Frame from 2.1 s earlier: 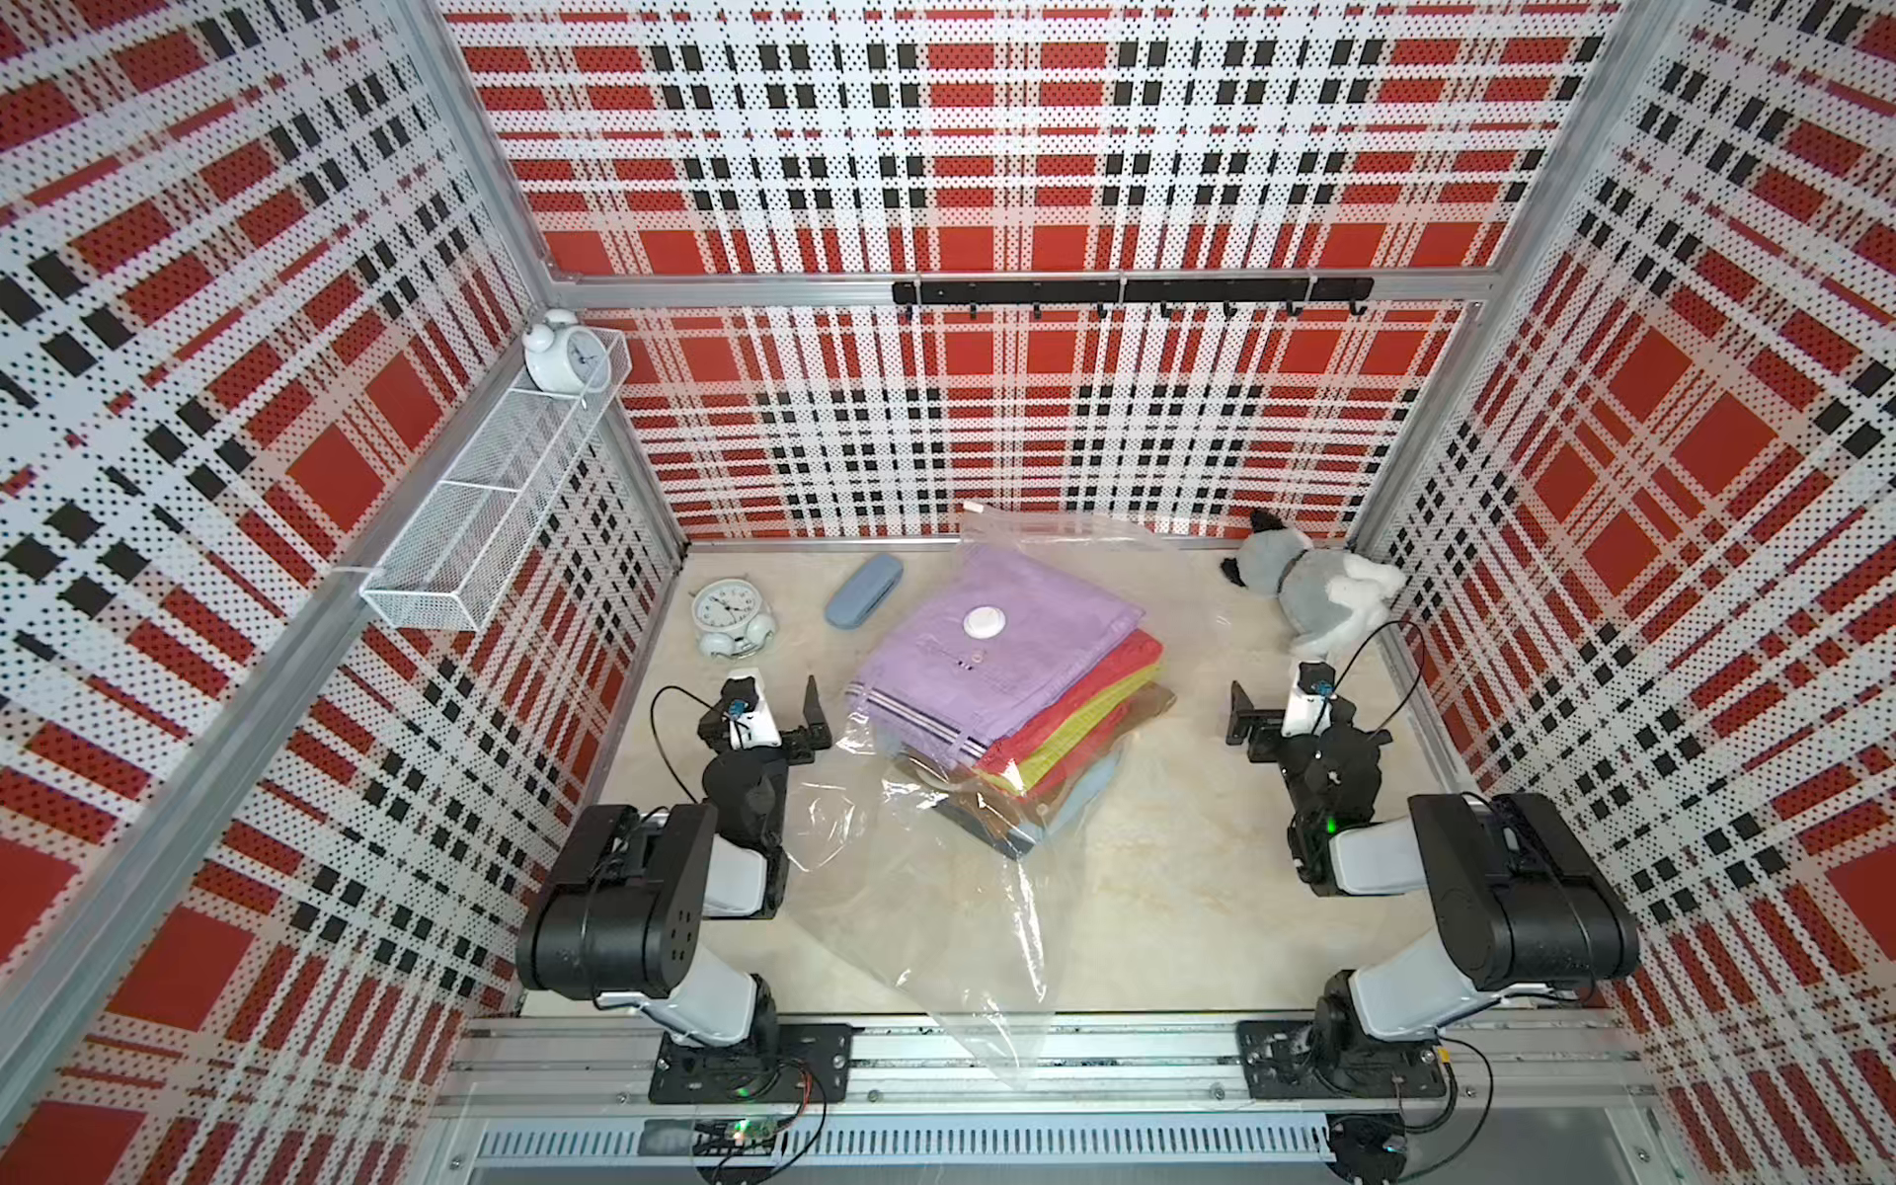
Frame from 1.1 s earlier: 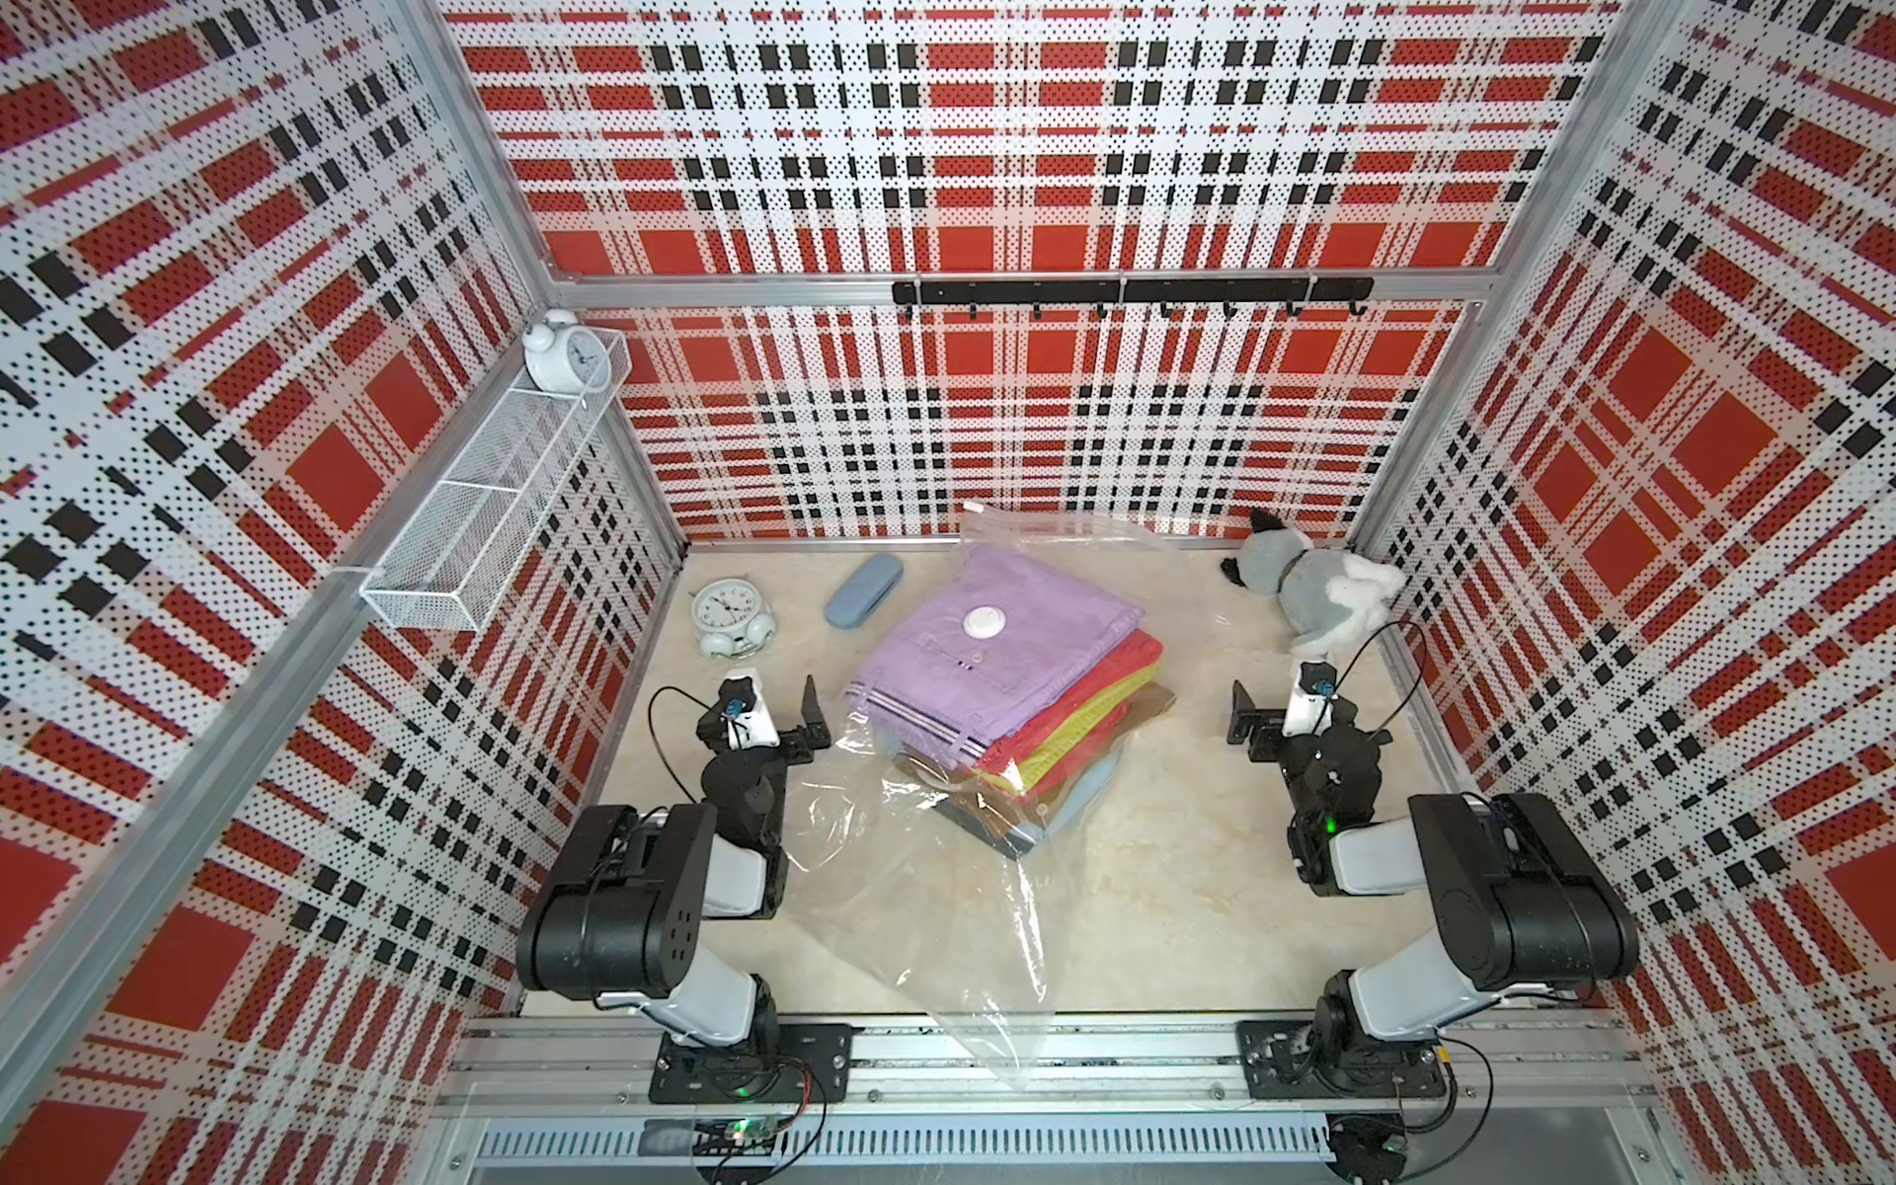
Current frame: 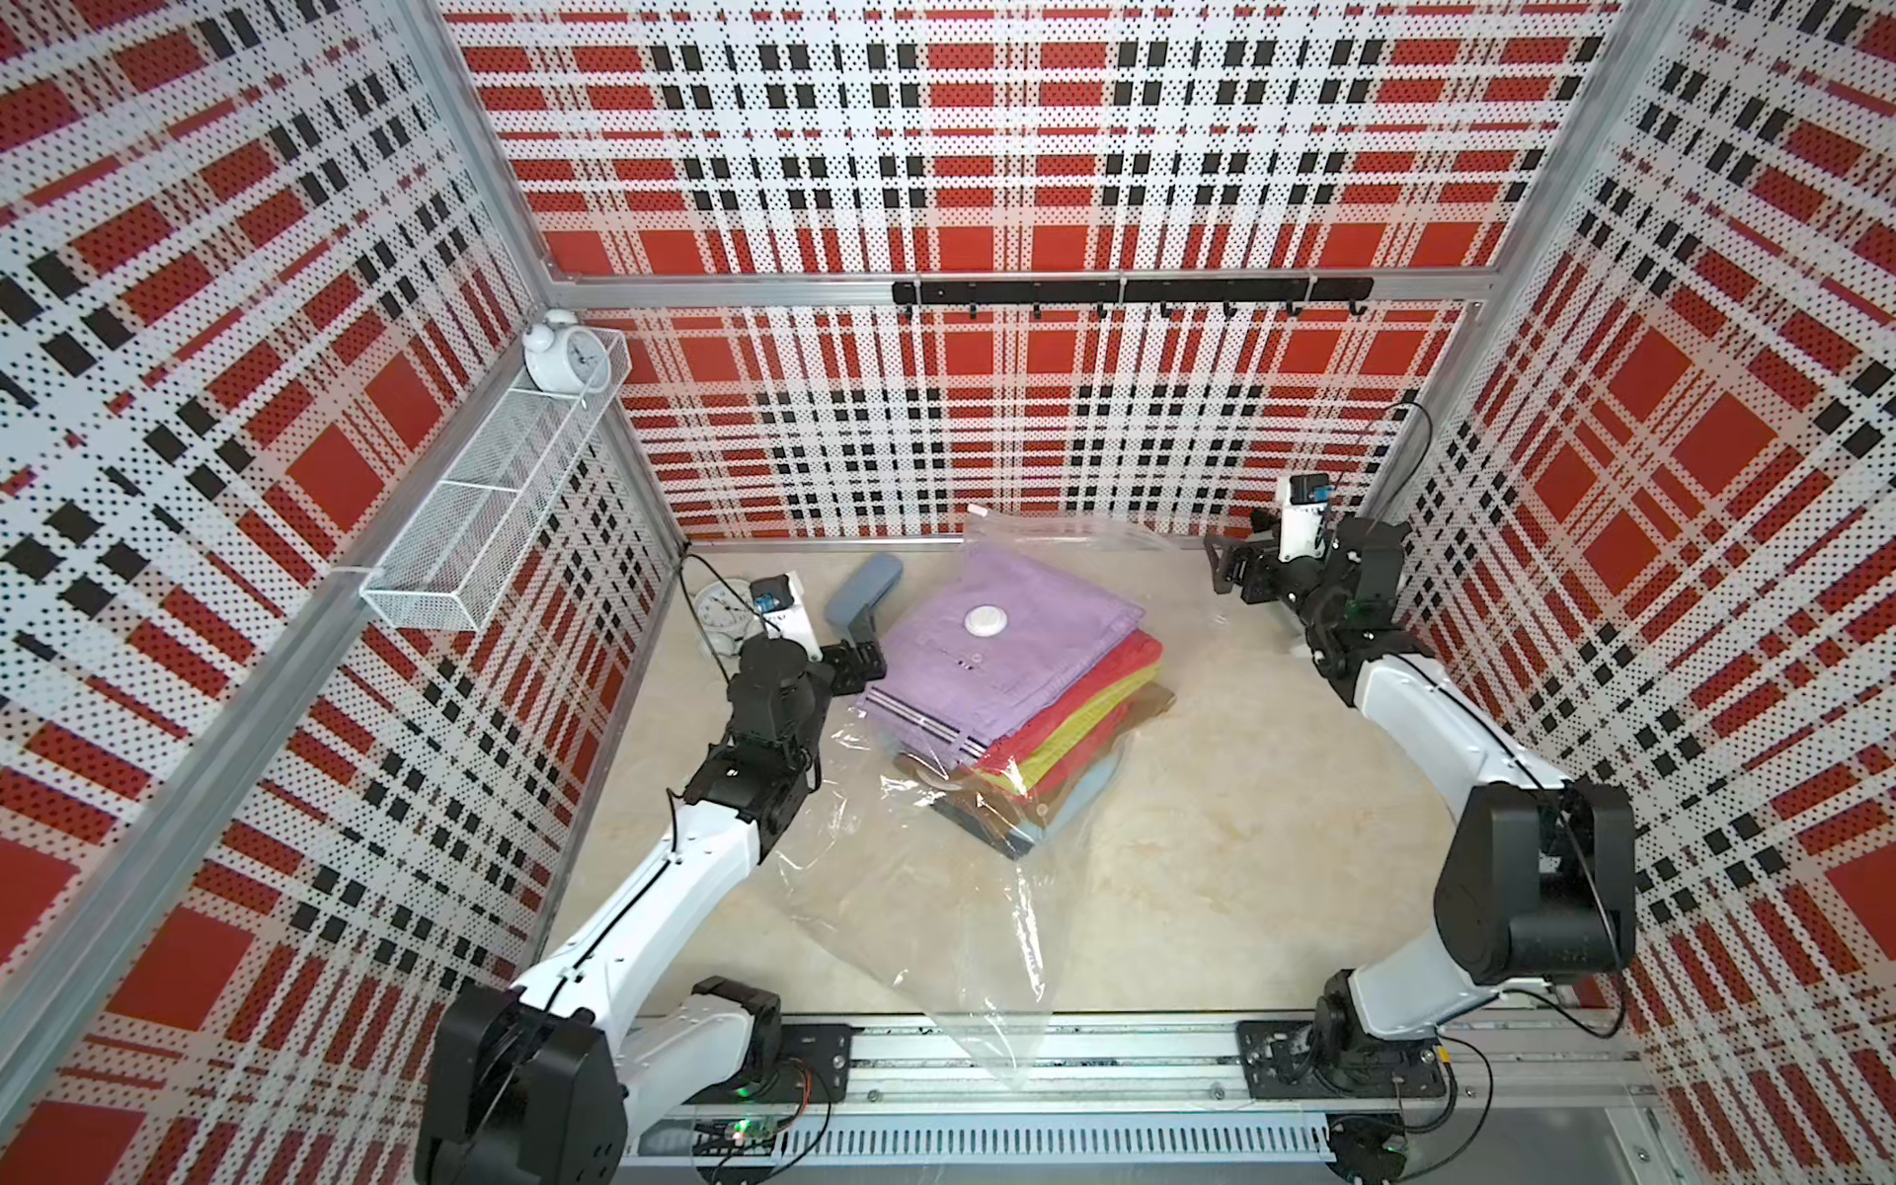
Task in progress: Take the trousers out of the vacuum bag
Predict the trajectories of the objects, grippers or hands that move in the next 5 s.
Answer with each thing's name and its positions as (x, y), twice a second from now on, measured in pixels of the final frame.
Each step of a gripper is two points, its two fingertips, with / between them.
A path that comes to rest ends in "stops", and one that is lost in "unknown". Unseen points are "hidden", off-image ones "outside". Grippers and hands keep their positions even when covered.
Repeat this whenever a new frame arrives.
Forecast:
clear vacuum bag: (981, 761) (981, 761) (981, 761) (981, 761) (981, 761) (980, 761) (978, 761) (978, 761) (972, 759) (917, 729) (866, 713)
purple trousers: (992, 649) (992, 649) (992, 649) (992, 649) (993, 649) (996, 649) (998, 649) (998, 649) (996, 646) (966, 635) (926, 633)
red trousers: (1016, 678) (1016, 678) (1016, 678) (1016, 678) (1016, 678) (1016, 678) (1017, 678) (1019, 678) (1016, 676) (982, 671) (929, 668)
yellow folded garment: (1025, 702) (1025, 702) (1025, 702) (1025, 702) (1025, 702) (1025, 702) (1025, 702) (1025, 702) (1022, 702) (988, 699) (931, 697)
brown folded garment: (1031, 729) (1031, 729) (1031, 729) (1031, 729) (1031, 729) (1031, 729) (1031, 729) (1031, 729) (1028, 732) (994, 730) (936, 725)
light blue folded garment: (1013, 764) (1013, 764) (1013, 764) (1013, 764) (1013, 764) (1013, 764) (1013, 764) (1013, 764) (1008, 764) (969, 756) (917, 749)
robot's left gripper: (795, 624)/(870, 611) (844, 681)/(913, 667) (875, 729)/(939, 710) (901, 736)/(933, 721) (908, 722)/(909, 721) (841, 671)/(841, 670) (807, 692)/(856, 664) (860, 713)/(896, 696) (873, 698)/(874, 697) (831, 616)/(833, 616) (808, 582)/(810, 582)
robot's right gripper: (1205, 539)/(1270, 531) (1146, 552)/(1198, 539) (1133, 566)/(1180, 554) (1132, 567)/(1167, 559) (1139, 599)/(1147, 598) (1128, 603)/(1131, 603) (1132, 606)/(1136, 606) (1134, 607)/(1139, 606) (1139, 608)/(1142, 607) (1094, 663)/(1096, 661) (985, 726)/(988, 724)

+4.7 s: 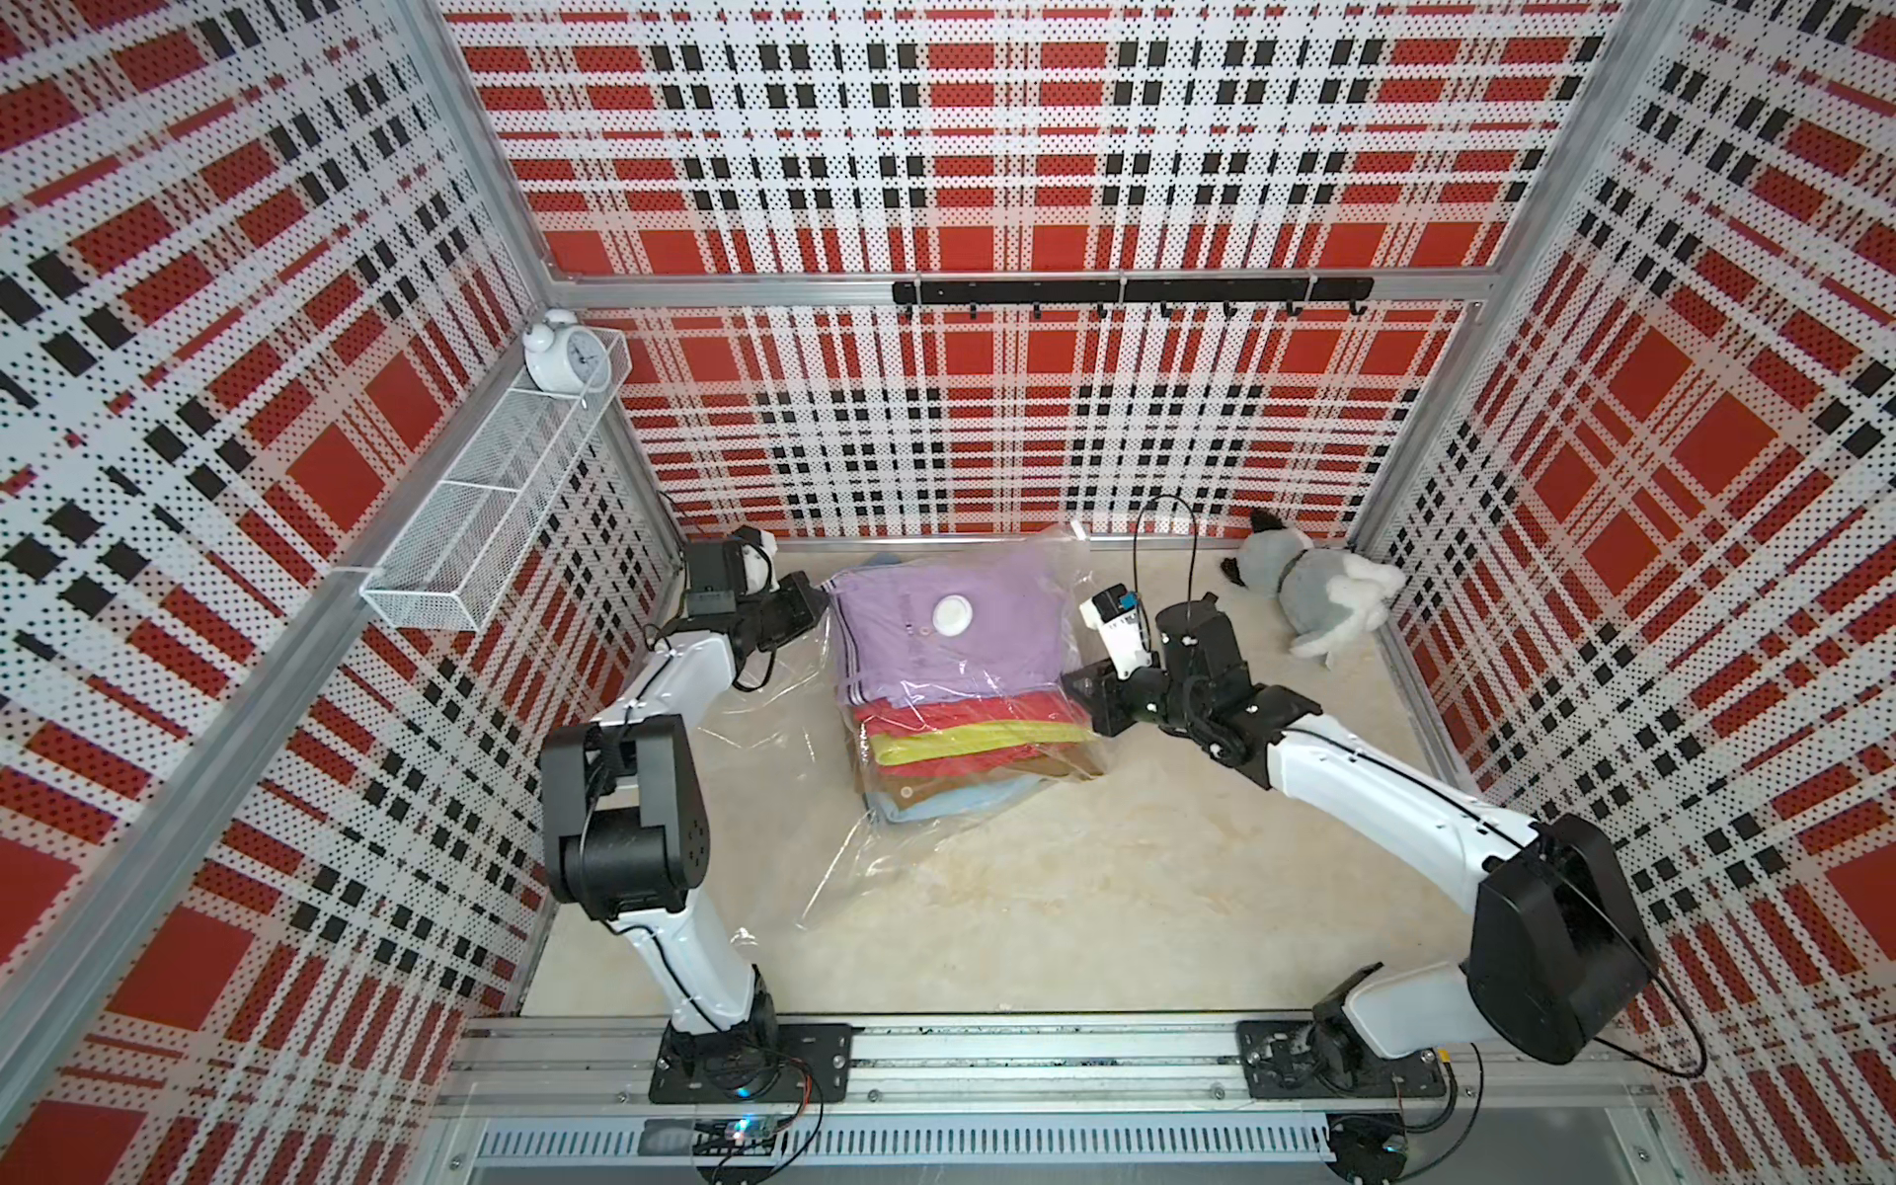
clear vacuum bag: (898, 717) (844, 711) (815, 703) (790, 696) stops
purple trousers: (951, 631) (910, 634) (875, 634) (846, 634) stops
red trousers: (963, 670) (906, 667) (865, 672) (832, 675) (834, 676) stops
yellow folded garment: (969, 699) (906, 696) (865, 698) (832, 699) stops
brown folded garment: (975, 729) (910, 723) (867, 723) (832, 723) (833, 725) stops
light blue folded garment: (951, 752) (895, 747) (849, 747) (811, 747) stops
robot's left gripper: (822, 598)/(823, 598) (794, 578)/(795, 577) (760, 561)/(762, 561) (745, 567)/(748, 566) (720, 521)/(771, 518) (851, 505)/(914, 519) (975, 574)/(1033, 598) (974, 619)/(1032, 642) (969, 644)/(1008, 660) (987, 651)/(988, 651) (973, 623)/(975, 624)
robot's right gripper: (1059, 685)/(1062, 684) (947, 743)/(950, 741) (867, 764)/(869, 762) (840, 773)/(843, 772) (859, 795)/(896, 762) (1007, 716)/(1065, 692) (1081, 699)/(1142, 689) (1079, 707)/(1139, 700) (1078, 708)/(1136, 702) (1056, 704)/(1104, 702) (1015, 678)/(1053, 680)

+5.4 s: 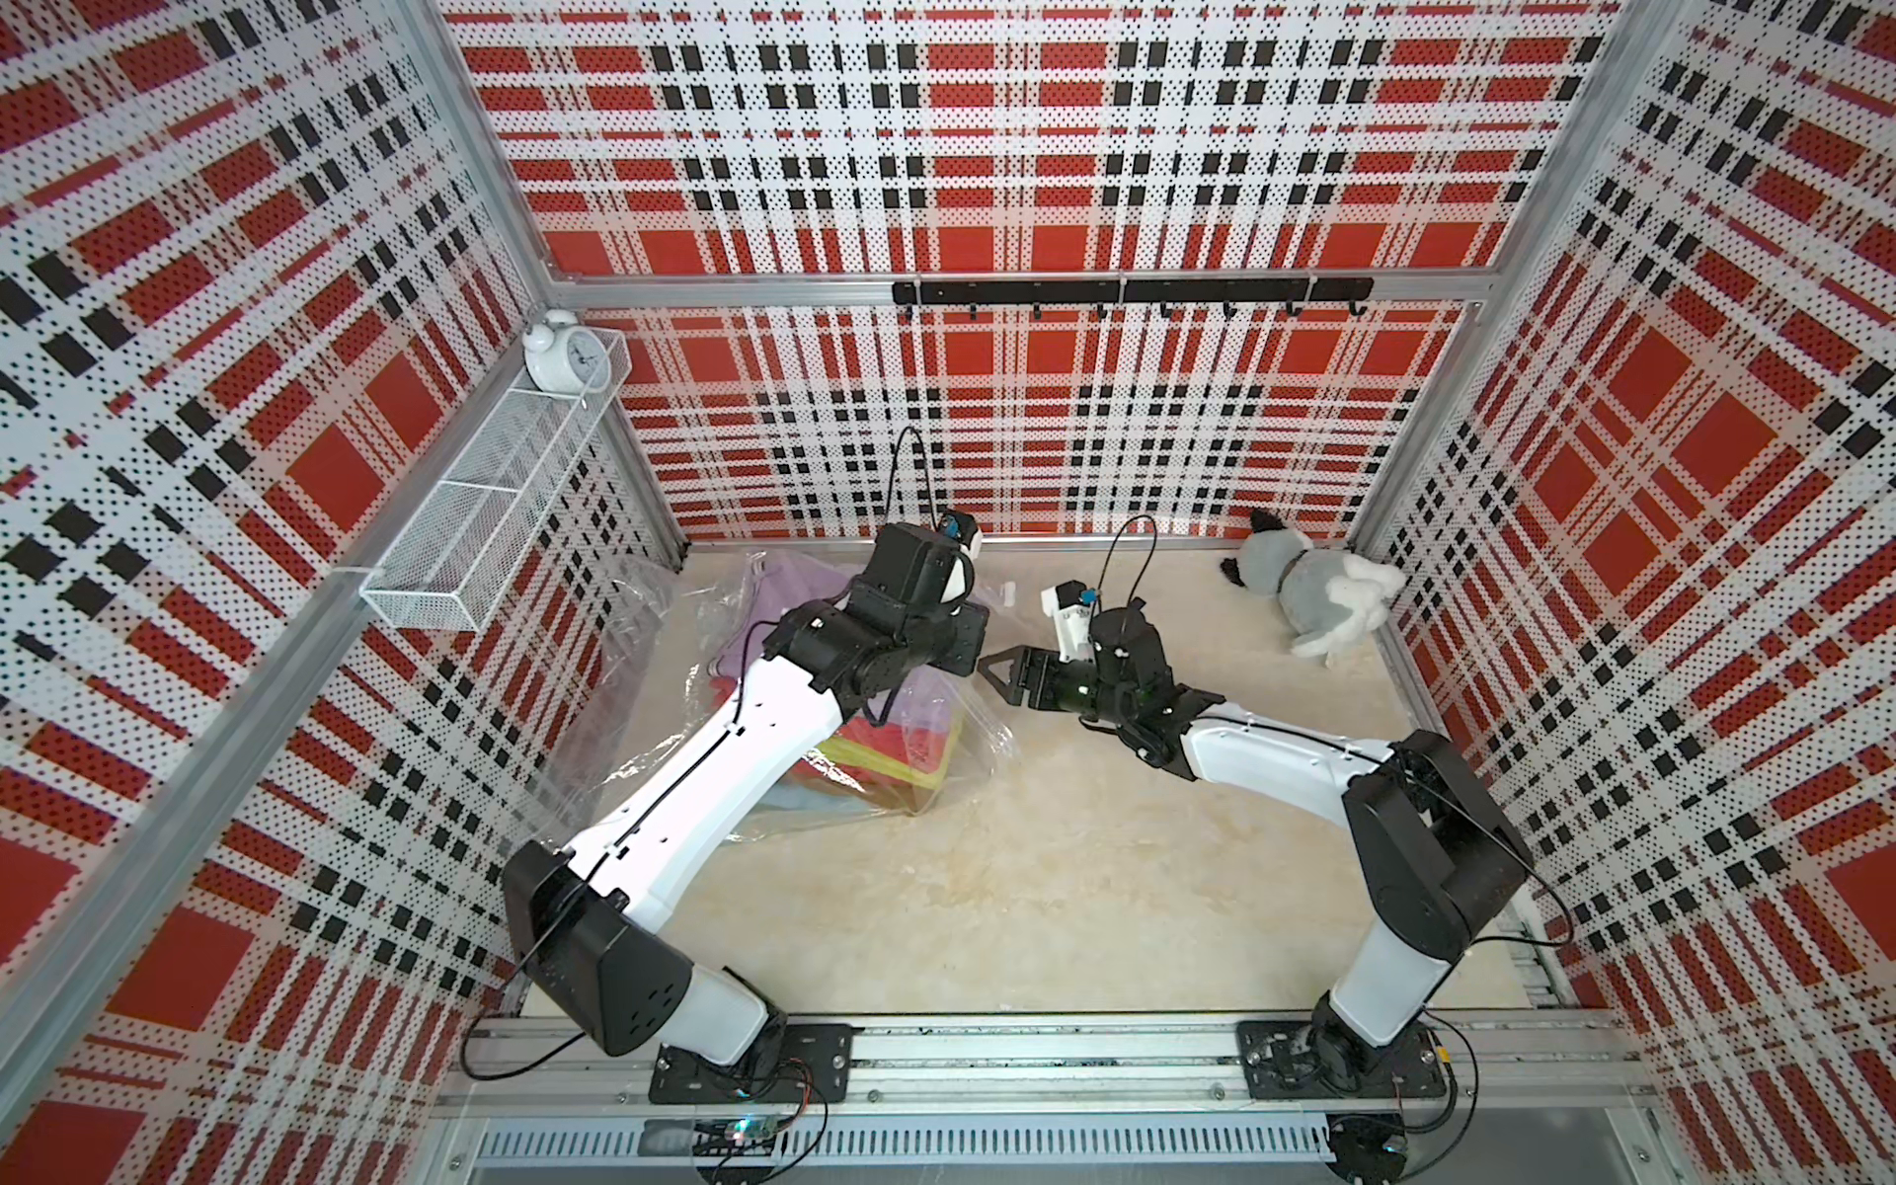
purple trousers: (847, 640) (847, 640) (847, 642) (847, 643) (847, 643) (847, 643) (847, 643) (847, 643) (849, 645) (869, 653) (899, 662)
robot's left gripper: (969, 621)/(970, 621) (957, 627)/(958, 627) (948, 637)/(950, 638) (964, 629)/(965, 630) (972, 627)/(973, 627) (973, 625)/(974, 625) (960, 618)/(962, 619) (953, 616)/(955, 616) (952, 614)/(954, 614) (940, 611)/(942, 612) (920, 608)/(921, 609)
robot's right gripper: (978, 667)/(1010, 671) (949, 673)/(979, 676) (939, 676)/(966, 681) (934, 676)/(956, 681) (931, 671)/(952, 675) (920, 653)/(939, 657) (919, 662)/(942, 670) (915, 664)/(938, 673) (918, 664)/(921, 665) (921, 668)/(922, 669) (953, 666)/(955, 665)

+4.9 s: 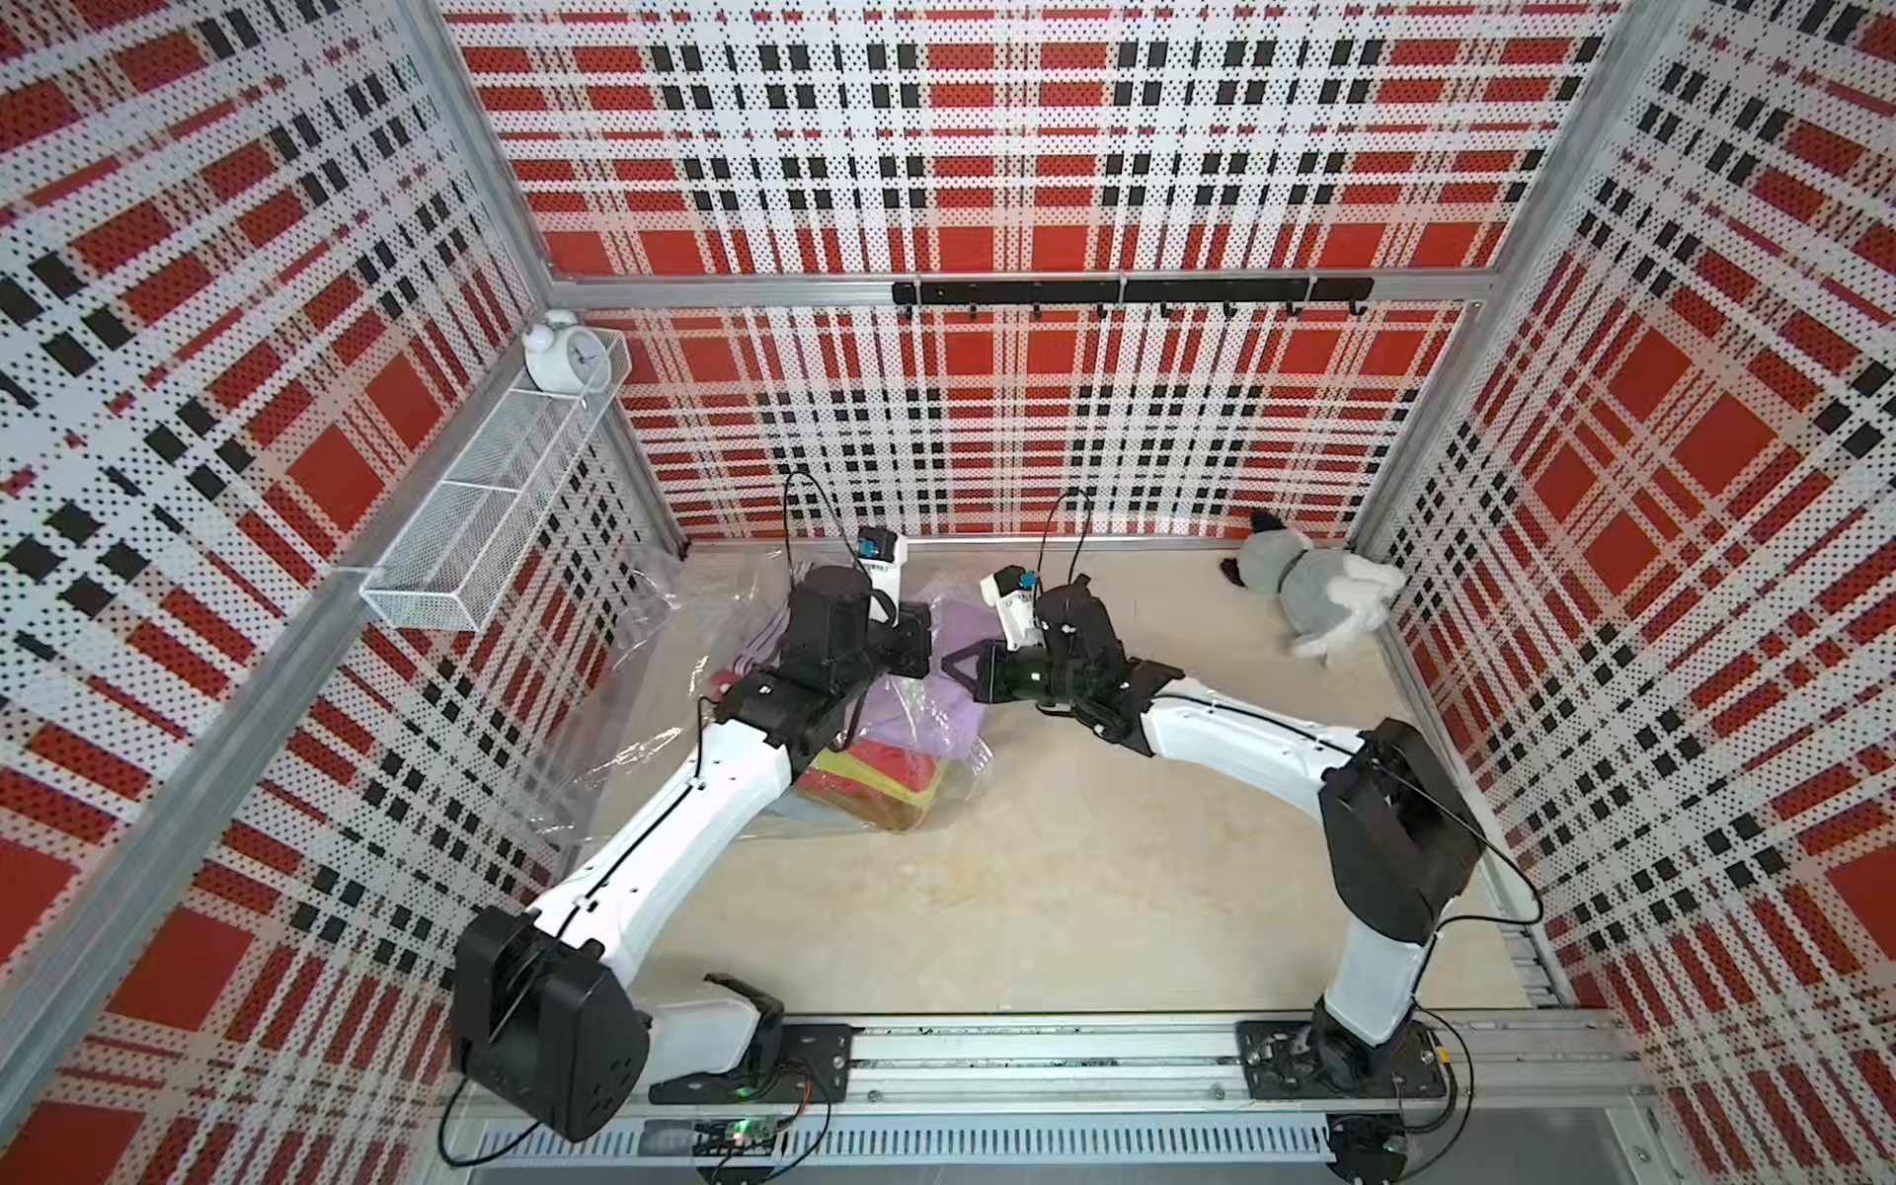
purple trousers: (892, 661) (948, 671) (1069, 668) (1155, 631) (1148, 604) (1141, 631) (1141, 667) (1148, 691) (1152, 707) stops
robot's left gripper: (922, 609)/(924, 609) (903, 604)/(905, 604) (895, 604)/(897, 604) (874, 609)/(875, 609) (834, 611)/(836, 611) (825, 616)/(827, 616) (829, 615)/(830, 615) (832, 613)/(834, 613) (837, 605)/(839, 605) stops
robot's right gripper: (947, 664)/(949, 663) (996, 663)/(998, 662) (1097, 614)/(1100, 613) (1171, 573)/(1175, 572) (1167, 544)/(1170, 544) (1159, 535)/(1162, 536) (1167, 679)/(1170, 681) (1148, 730)/(1164, 739) (1190, 727)/(1224, 739) (1158, 747)/(1186, 752) (1116, 779)/(1144, 785)

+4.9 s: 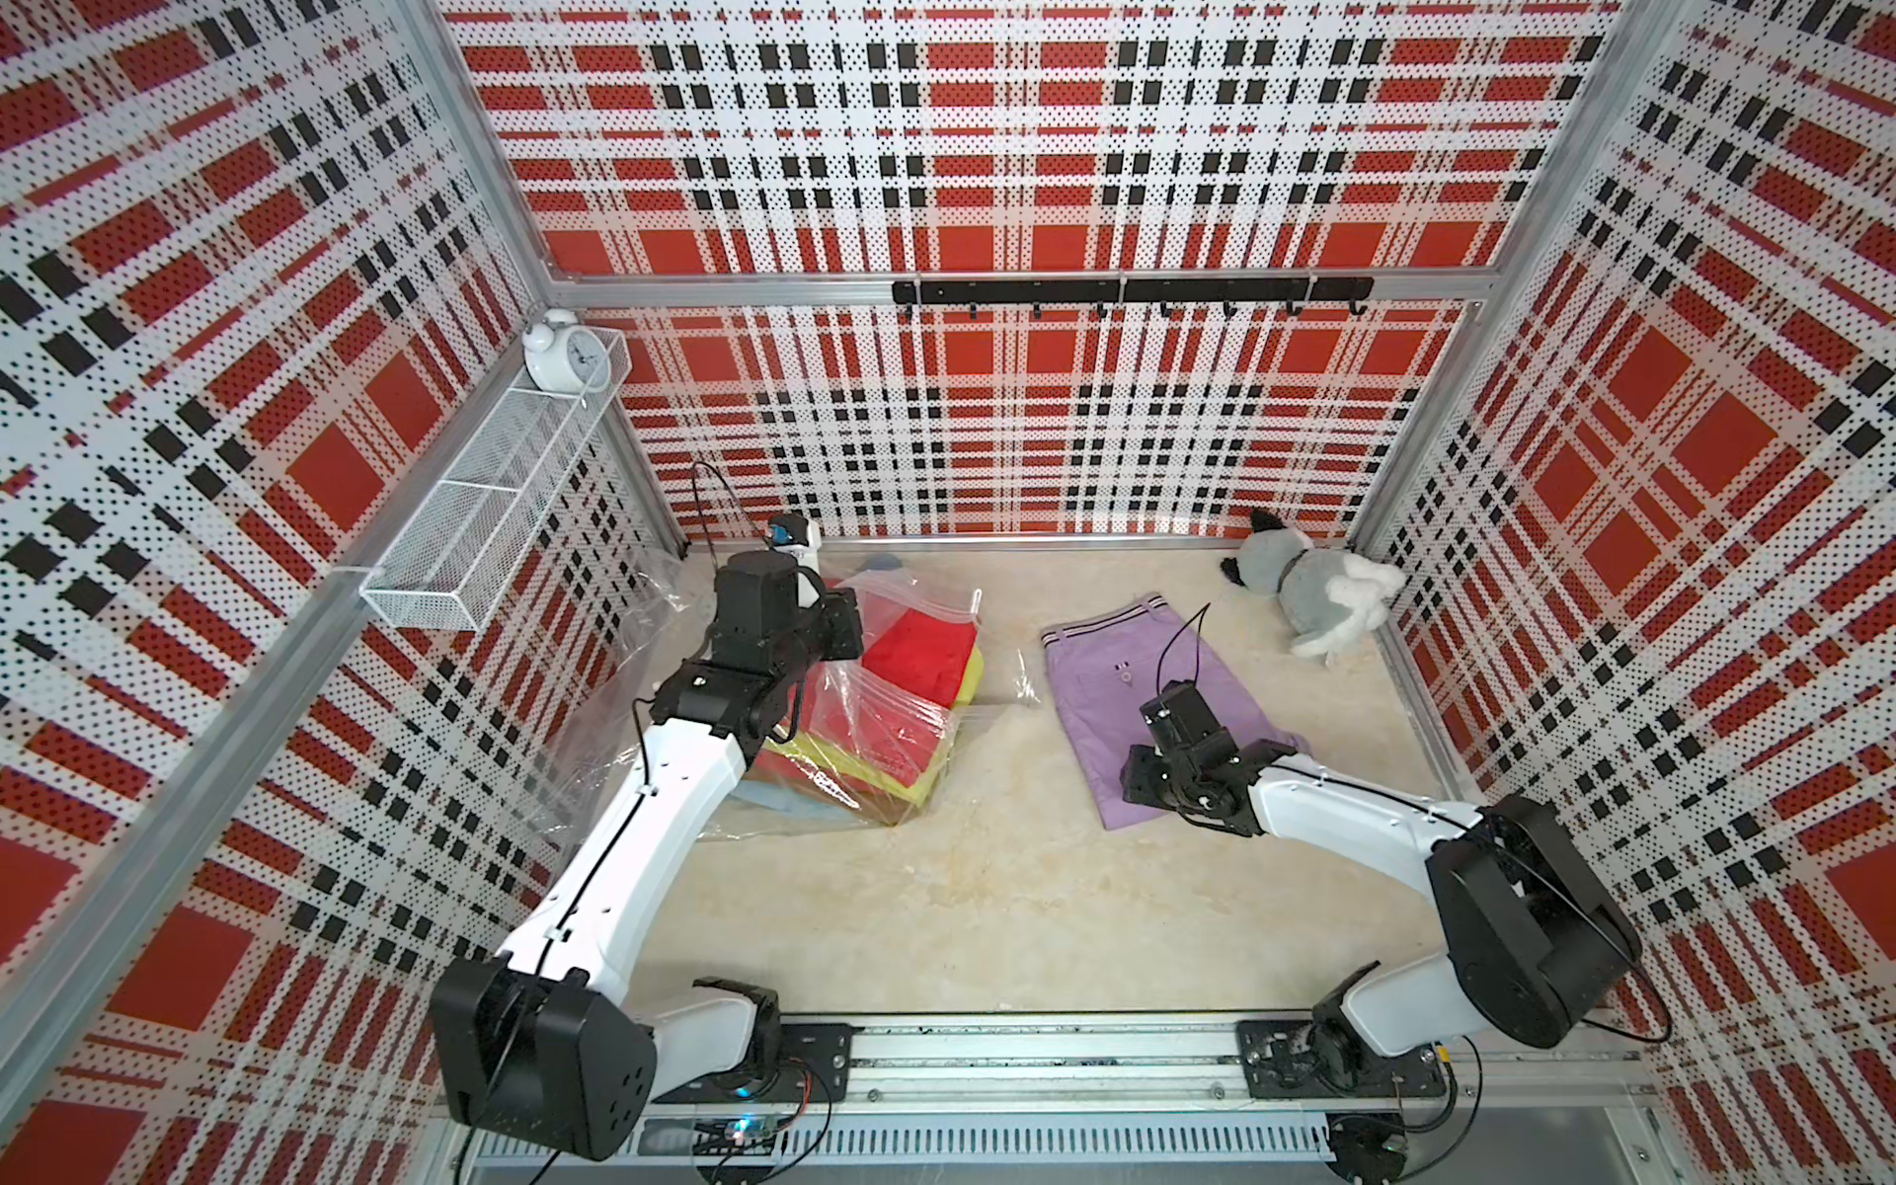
red trousers: (871, 684) (871, 684) (871, 684) (868, 687) (868, 687) (868, 687) (868, 687) (868, 687) (871, 687) (893, 682) (922, 680)
robot's left gripper: (844, 599)/(845, 599) (844, 599)/(845, 598) (846, 600)/(848, 600) (908, 603)/(909, 603) (911, 597)/(912, 598) (905, 595)/(907, 596) (890, 600)/(892, 600) stops
robot's right gripper: (1124, 776)/(1153, 782) (1100, 766)/(1126, 773) (1066, 719)/(1096, 724) (975, 659)/(1002, 661) (946, 678)/(970, 681) (930, 670)/(954, 674) (934, 679)/(958, 685) (921, 672)/(944, 677) (934, 671)/(937, 671) (956, 660)/(958, 660) (994, 667)/(1004, 668)

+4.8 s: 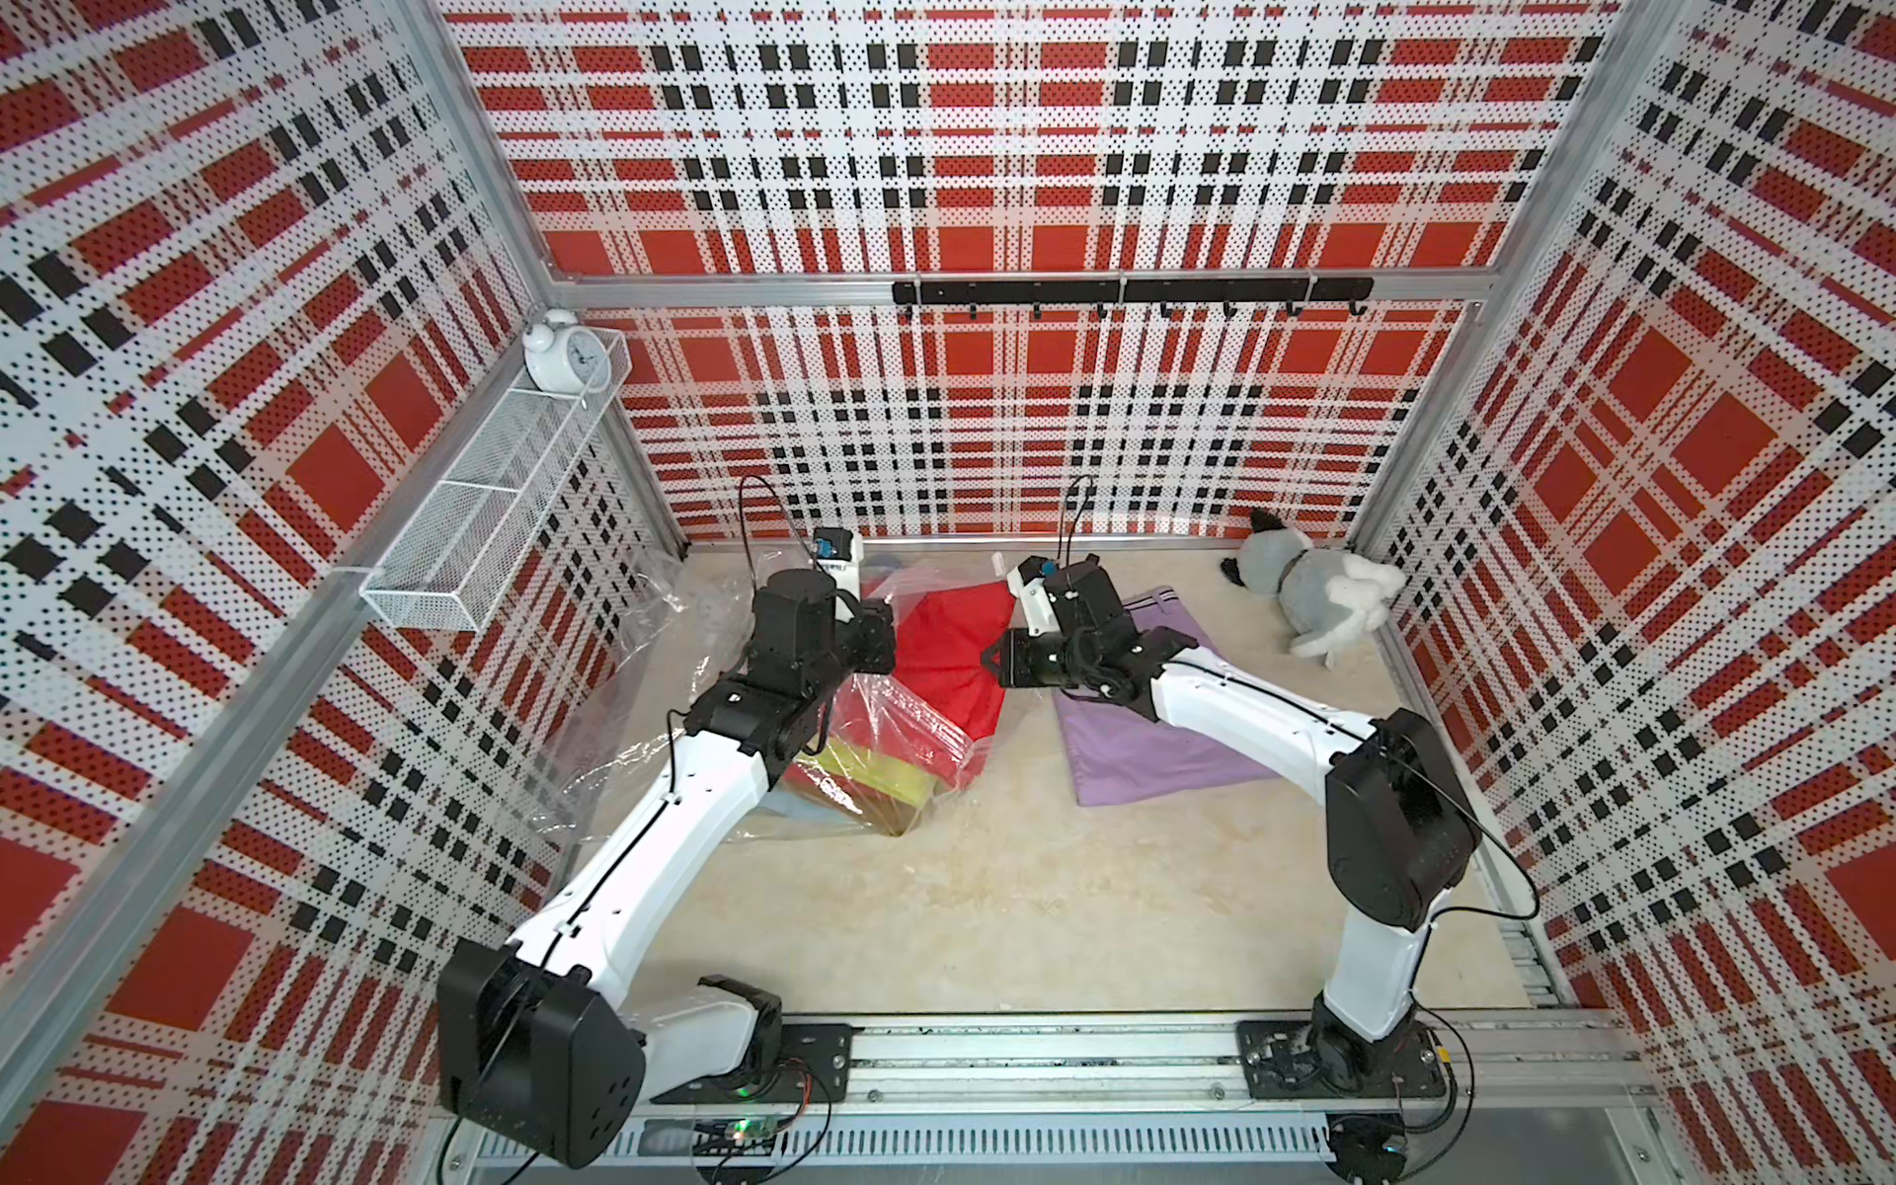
red trousers: (918, 678) (930, 684) (930, 684) (930, 684) (930, 684) (931, 681) (950, 672) (1022, 659) (1110, 618) (1131, 604) (1135, 591)
robot's left gripper: (878, 605)/(880, 605) (878, 606)/(879, 606) (877, 606)/(878, 606) (876, 606)/(877, 606) (875, 605)/(876, 605) (877, 605)/(878, 605) (883, 607)/(884, 607) (877, 610)/(879, 610) (873, 609)/(874, 609) (820, 616)/(822, 616) (807, 618)/(809, 618)
robot's right gripper: (989, 656)/(992, 656) (997, 679)/(1024, 683) (978, 675)/(1000, 684) (966, 688)/(987, 699) (965, 689)/(967, 690) (966, 674)/(968, 675) (988, 651)/(991, 650) (1051, 618)/(1055, 617) (1145, 571)/(1148, 572) (1166, 561)/(1169, 563) (1159, 552)/(1162, 554)

